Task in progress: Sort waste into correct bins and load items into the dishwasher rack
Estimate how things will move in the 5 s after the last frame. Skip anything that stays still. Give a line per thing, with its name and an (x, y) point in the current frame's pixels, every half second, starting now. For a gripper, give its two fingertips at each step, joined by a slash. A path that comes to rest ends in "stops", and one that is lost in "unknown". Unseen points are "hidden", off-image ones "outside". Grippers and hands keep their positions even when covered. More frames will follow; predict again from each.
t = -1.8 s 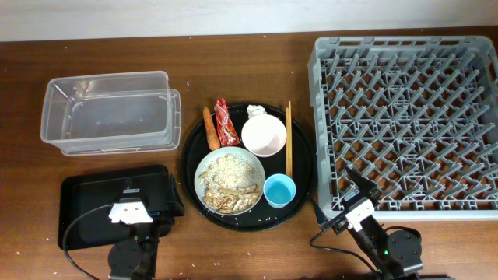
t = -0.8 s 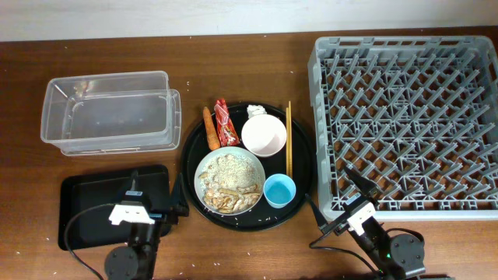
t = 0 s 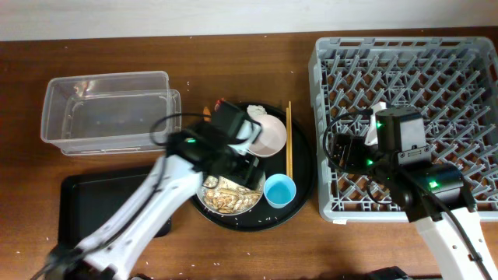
blue cup: (279, 191) (270, 160) (261, 118) (388, 132) (412, 171) hidden (412, 167) stops
pink bowl: (264, 135) (264, 135) (264, 135) (264, 135) (264, 135) (264, 135) (262, 138) (305, 127) (348, 116) (391, 105) (382, 119)
wooden chopstick: (290, 139) (290, 143) (290, 143) (290, 143) (290, 143) (290, 143) (299, 145) (293, 144) (288, 142) (282, 141) (282, 141)
wooden chopstick: (287, 149) (287, 149) (287, 149) (287, 149) (287, 149) (287, 149) (281, 150) (276, 148) (272, 146) (267, 145) (267, 145)
left gripper: (261, 165)/(252, 187) (271, 146)/(260, 162) (246, 110)/(243, 128) (255, 116)/(253, 121) (255, 117)/(254, 122) (237, 124)/(220, 127) (176, 109)/(181, 145) stops
right gripper: (331, 138)/(331, 166) (333, 139)/(332, 166) (265, 137)/(285, 108) (384, 145)/(398, 130) (402, 163)/(417, 158) (302, 141)/(310, 128) (274, 140)/(284, 142) (310, 126)/(320, 123) (345, 112)/(357, 104) (381, 98)/(393, 86) (288, 141)/(302, 139)

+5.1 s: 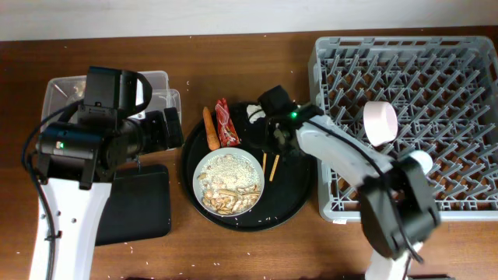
wooden chopstick: (282, 141) (307, 141) (331, 141) (335, 142) stops
wooden chopstick: (267, 145) (266, 145) (265, 145) (291, 146) (322, 147) (335, 148) stops
crumpled white tissue: (256, 113) (255, 113) (255, 113) (254, 114) (254, 114) (254, 114) (254, 114) (254, 114) hidden hidden (188, 116)
left gripper: (176, 109)/(181, 145) (176, 109)/(181, 145) (176, 109)/(181, 145) (176, 109)/(181, 145) (176, 109)/(181, 145) (176, 109)/(181, 145) (176, 109)/(181, 145) (211, 96)/(213, 126) (265, 119)/(249, 115) (221, 86)/(216, 101) (173, 79)/(177, 103)
right gripper: (269, 150)/(283, 149) (265, 147)/(277, 147) (260, 143)/(271, 144) (300, 140)/(307, 128) (351, 137)/(353, 109) (376, 143)/(411, 125) (352, 164)/(402, 157) (335, 174)/(379, 168) stops

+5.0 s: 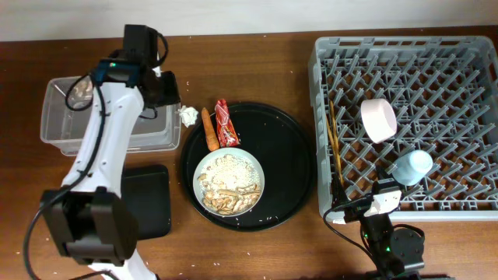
crumpled white tissue: (188, 116) (188, 117) (146, 114) (137, 112) (137, 112) hidden (137, 112) hidden (137, 112) stops
red wrapper: (226, 124) (226, 124) (226, 124) (226, 124) (165, 108) (158, 115) (158, 115) hidden (158, 115) stops
carrot: (210, 129) (210, 129) (210, 129) (210, 129) (210, 129) (210, 130) (199, 141) (153, 185) (127, 213) (121, 219) (121, 219)
grey plate: (229, 182) (229, 182) (229, 182) (229, 182) (229, 182) (230, 182) (230, 182) (230, 181) (230, 181) (229, 175) (225, 151)
rice and food scraps: (229, 185) (229, 185) (229, 185) (229, 185) (229, 185) (230, 185) (230, 185) (230, 184) (230, 184) (228, 178) (221, 151)
left gripper: (173, 79)/(177, 103) (198, 117)/(185, 117) (168, 101)/(151, 110) (222, 124)/(208, 123) (176, 100)/(165, 104) (184, 94)/(184, 112) (208, 145)/(193, 143) (182, 169)/(169, 171) (257, 165)/(245, 168) (275, 177)/(261, 174) (267, 172)/(256, 164)

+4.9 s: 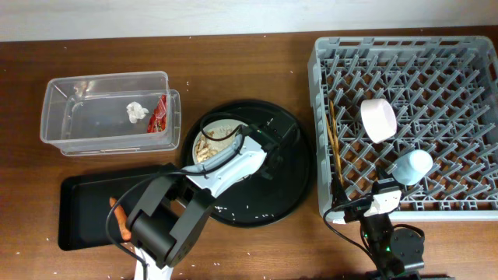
grey plate: (226, 152) (217, 144) (161, 184) (137, 185) (157, 154) (314, 66) (342, 104) stops
rice and food scraps: (223, 152) (213, 145) (155, 189) (133, 206) (124, 211) (118, 210) stops
left gripper: (268, 175)/(258, 166) (260, 162)/(250, 156) (195, 174)/(185, 175) (152, 176)/(148, 180) (155, 155)/(157, 160) (312, 69)/(312, 75) (339, 84)/(342, 90) (131, 167)/(170, 173) (133, 175)/(176, 178) (135, 181)/(181, 182) (135, 181)/(181, 182)

